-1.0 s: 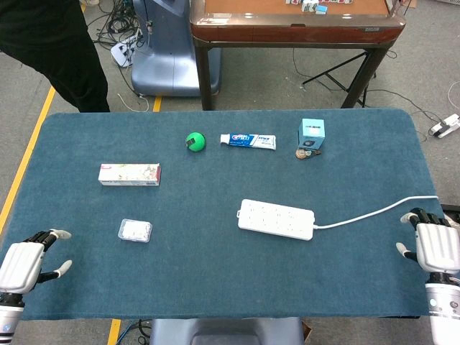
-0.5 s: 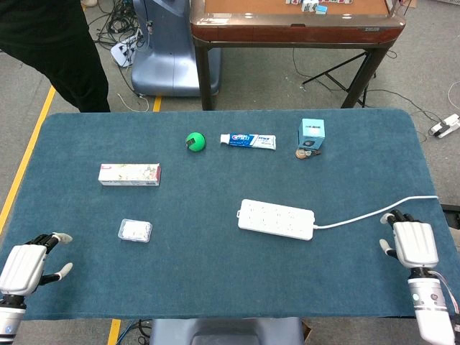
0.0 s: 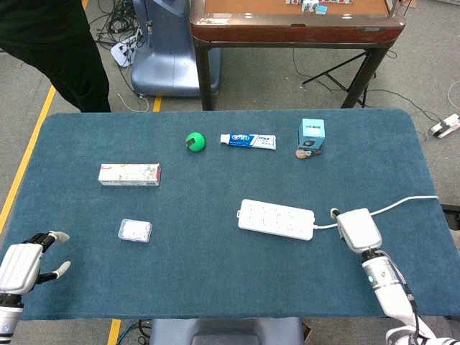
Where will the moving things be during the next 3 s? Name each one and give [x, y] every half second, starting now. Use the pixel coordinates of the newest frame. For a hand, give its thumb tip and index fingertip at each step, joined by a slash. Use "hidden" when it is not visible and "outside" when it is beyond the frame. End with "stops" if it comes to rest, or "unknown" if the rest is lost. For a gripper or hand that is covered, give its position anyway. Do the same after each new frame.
right robot hand: [343, 236]/[333, 216] [317, 234]/[308, 217] [313, 234]/[304, 218] [311, 235]/[301, 220] [309, 235]/[300, 220] [311, 234]/[300, 218] [351, 238]/[342, 214]

